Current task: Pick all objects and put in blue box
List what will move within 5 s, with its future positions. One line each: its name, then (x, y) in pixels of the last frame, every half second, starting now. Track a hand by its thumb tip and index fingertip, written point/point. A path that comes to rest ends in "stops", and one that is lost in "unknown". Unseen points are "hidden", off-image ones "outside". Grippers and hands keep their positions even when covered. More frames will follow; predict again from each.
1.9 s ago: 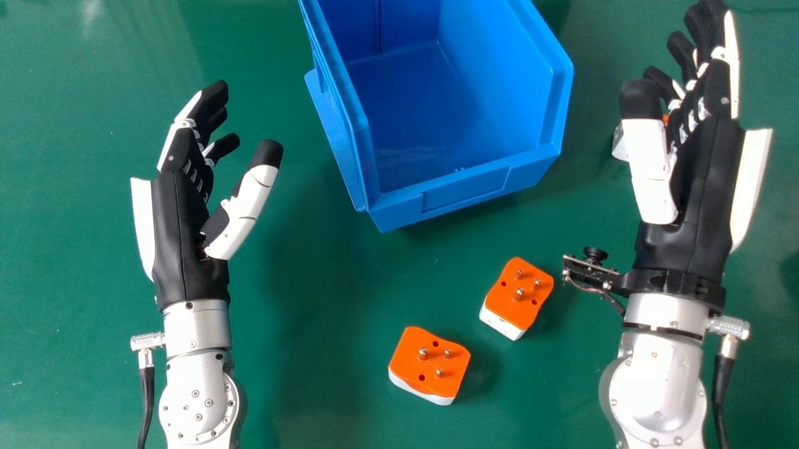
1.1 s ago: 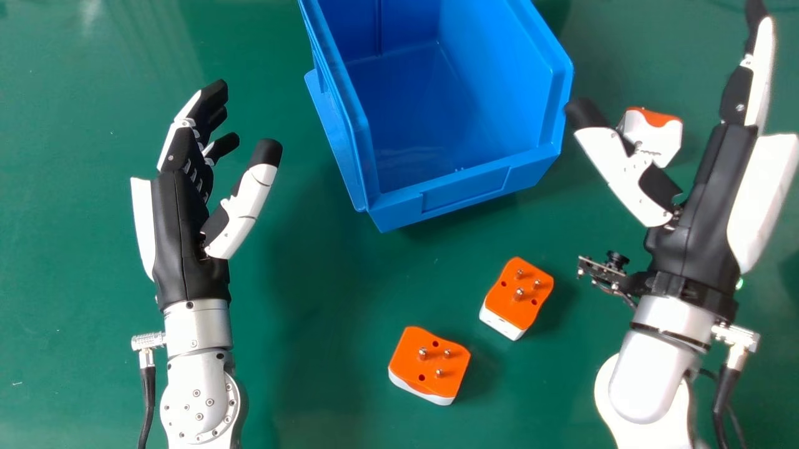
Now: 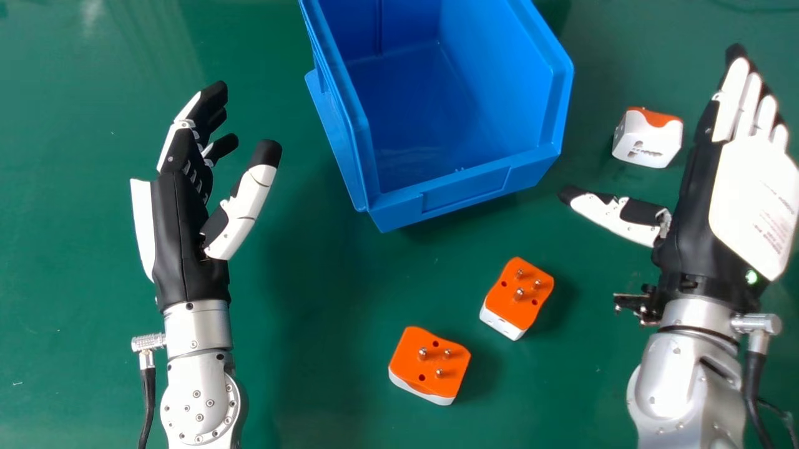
right robot hand: (564, 195)/(735, 50) (593, 202)/(720, 39) (610, 197)/(677, 27) (627, 193)/(634, 15) (653, 198)/(622, 35) (683, 211)/(631, 77) (685, 217)/(625, 99) (674, 204)/(618, 86) (670, 196)/(617, 78) (663, 206)/(604, 95) (670, 219)/(608, 118)

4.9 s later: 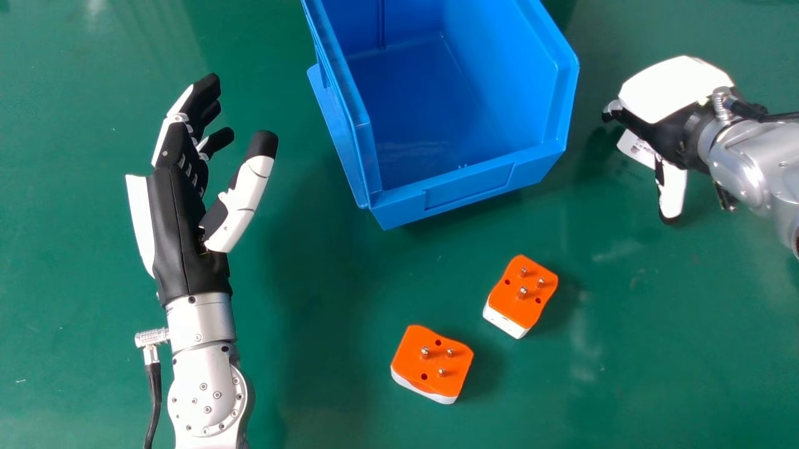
white and orange plug adapter: (653, 138) (660, 150) (660, 149) (660, 148) (667, 152) (695, 167) stops
right robot hand: (668, 218)/(605, 116) (677, 223)/(621, 128) (662, 196)/(612, 112) (653, 175)/(610, 102) (665, 184)/(634, 120) (681, 201)/(661, 128) (684, 209)/(661, 101) (689, 216)/(669, 92) (696, 221)/(673, 95) (699, 221)/(667, 102) (702, 221)/(660, 110)

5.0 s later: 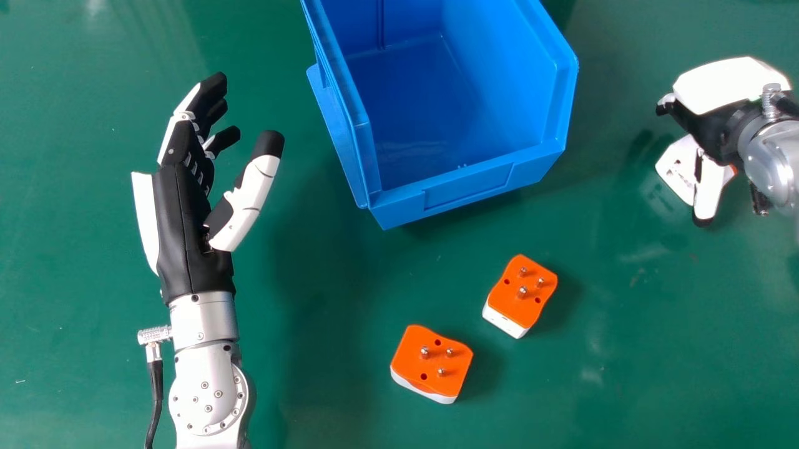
white and orange plug adapter: (695, 167) (695, 166) (694, 166) (696, 169) (697, 170) (680, 137) (654, 107) (633, 83) (600, 71) (555, 64) (506, 51)
right robot hand: (702, 221)/(660, 110) (699, 210)/(668, 122) (697, 203)/(675, 133) (699, 208)/(680, 135) (699, 211)/(682, 136) (682, 180)/(668, 103) (652, 153)/(646, 71) (619, 134)/(632, 40) (580, 126)/(603, 22) (536, 123)/(556, 12) (495, 108)/(508, 5)

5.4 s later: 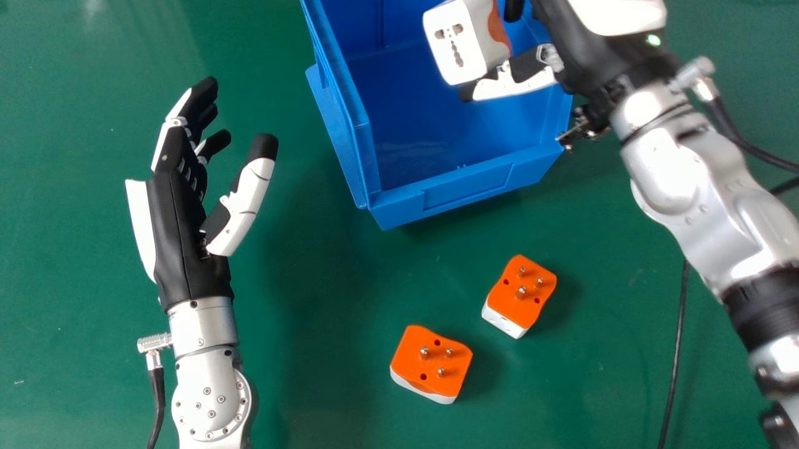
white and orange plug adapter: (467, 39) (451, 55) (453, 95) (466, 100) stops
left robot hand: (266, 140)/(211, 81) (266, 141)/(211, 82) (265, 138)/(212, 80) (270, 131)/(217, 70) (273, 135)/(221, 73) (279, 138)/(227, 76) (280, 142)/(229, 80) (277, 145)/(227, 84) (282, 142)/(230, 81) stops
right robot hand: (463, 94)/(469, 0) (457, 105)/(436, 19) (464, 137)/(432, 62) (472, 131)/(423, 11) (463, 115)/(478, 3) (477, 123)/(533, 0) (495, 204)/(512, 47) (506, 321)/(439, 126) (547, 362)/(456, 200) (565, 379)/(468, 244) (552, 380)/(460, 259)

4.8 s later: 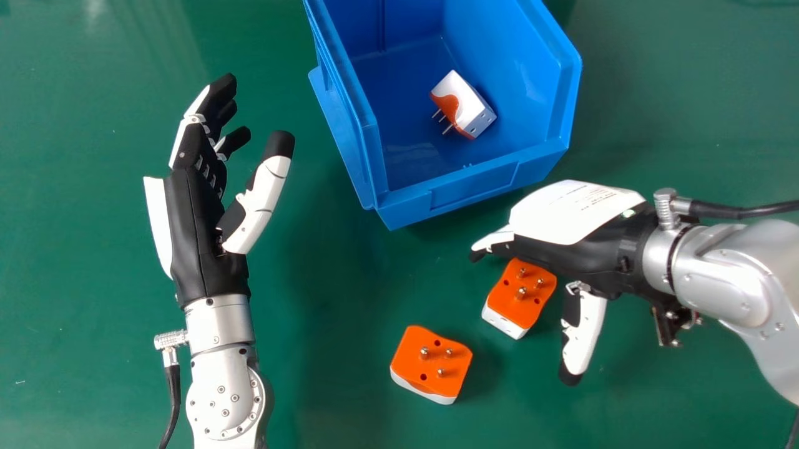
right robot hand: (567, 378)/(474, 256) (529, 383)/(438, 264) (527, 364)/(450, 273) (554, 344)/(489, 273) (565, 332)/(501, 264) (552, 323)/(489, 253) (542, 321)/(483, 254) (546, 318)/(496, 259) (546, 313)/(501, 258) stops

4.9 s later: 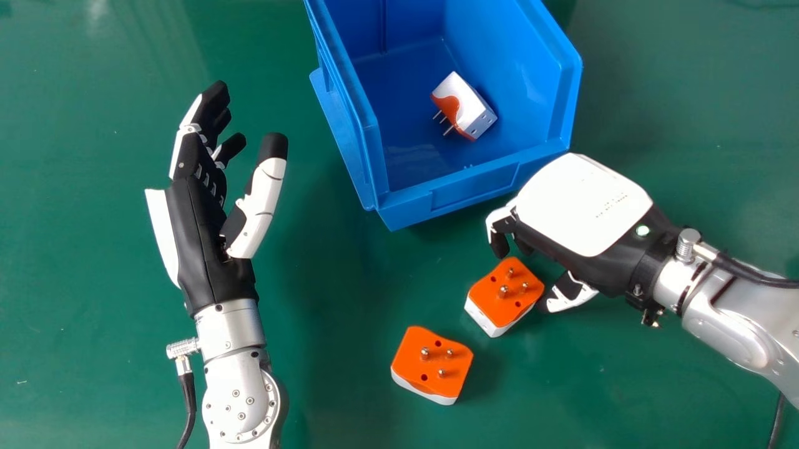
white and orange plug adapter: (504, 297) (504, 299) (511, 314) stops
right robot hand: (544, 306)/(501, 252) (542, 313)/(498, 258) (555, 332)/(503, 275) (563, 341)/(504, 282) (574, 347)/(503, 281) (577, 350)/(504, 282) (564, 363)/(504, 281) (543, 372)/(498, 275) (526, 370)/(464, 245) (511, 370)/(438, 233) (508, 377)/(433, 246)

